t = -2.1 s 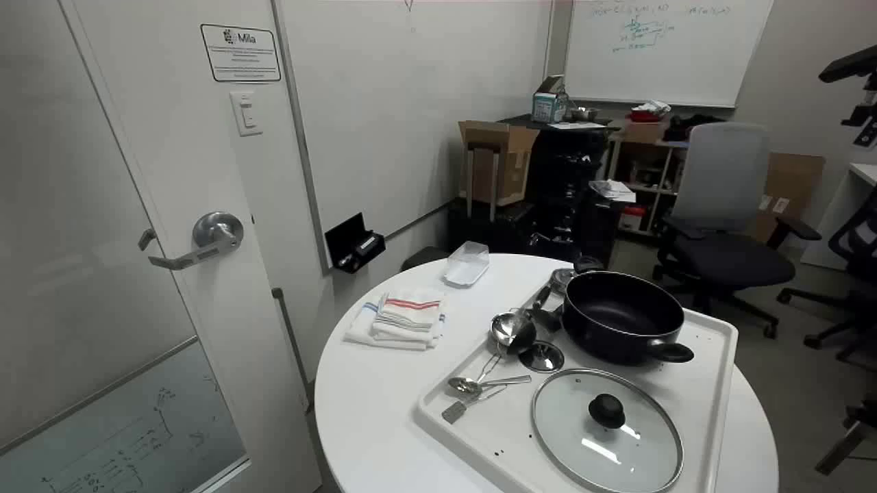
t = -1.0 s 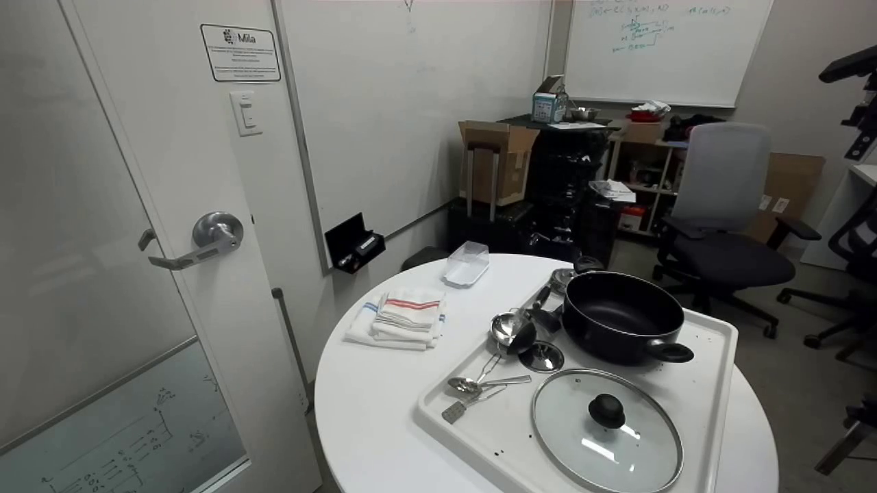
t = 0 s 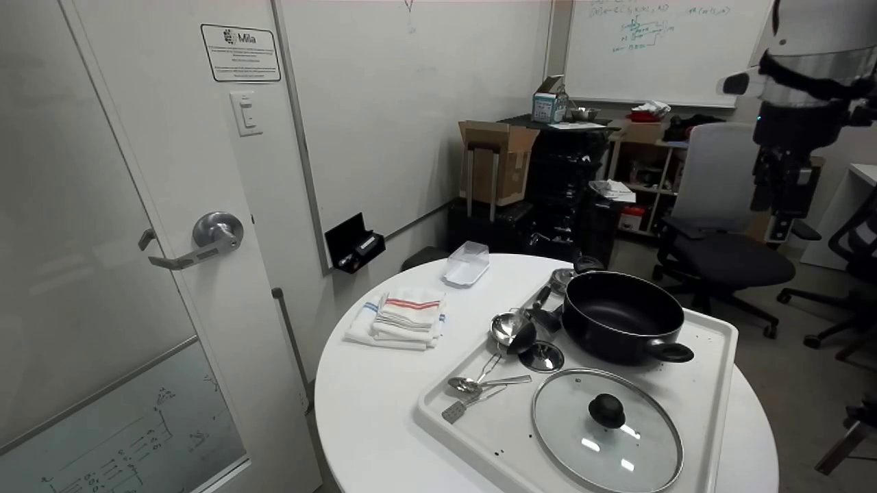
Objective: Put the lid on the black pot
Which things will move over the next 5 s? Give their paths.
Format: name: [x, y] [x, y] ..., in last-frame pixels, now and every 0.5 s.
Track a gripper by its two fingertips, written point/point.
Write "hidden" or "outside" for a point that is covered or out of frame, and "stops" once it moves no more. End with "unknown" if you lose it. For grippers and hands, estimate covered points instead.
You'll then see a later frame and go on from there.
gripper: [756, 209]/[770, 238] [697, 254]/[718, 290] [644, 294]/[666, 332] [613, 322]/[638, 359] [614, 348]/[646, 385] [621, 371]/[660, 408] [603, 377]/[642, 415] [597, 381]/[636, 418] [596, 389]/[631, 422] [601, 396]/[622, 416] [599, 394]/[620, 413]

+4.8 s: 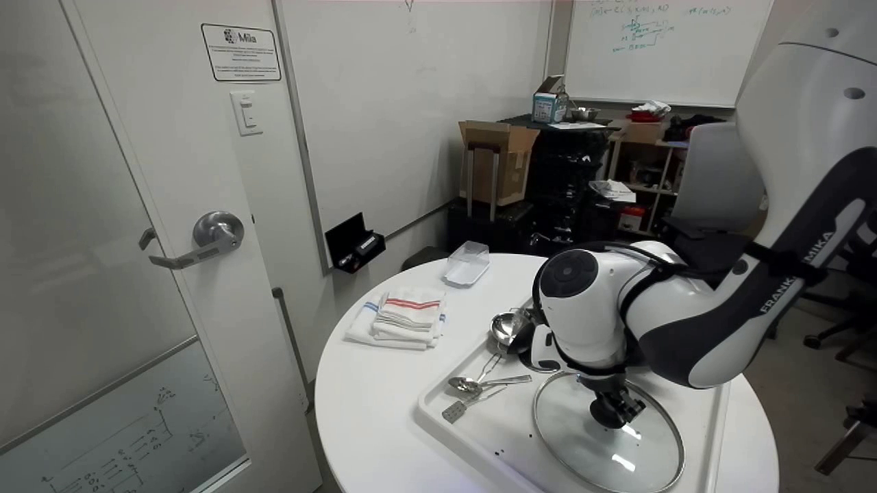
glass lid with black knob: [608, 430] [601, 423] [600, 408] [607, 391] [607, 362] [614, 326] [622, 279] [635, 267] [640, 276] [636, 282] [632, 287]
gripper: [601, 395]/[621, 415] [594, 388]/[614, 407] [593, 374]/[615, 394] [603, 356]/[626, 378] [606, 326]/[626, 349] [618, 295]/[629, 316] [631, 252]/[633, 267] [652, 239]/[649, 250] [654, 254]/[649, 263] [646, 262]/[639, 271] [643, 266]/[636, 275]

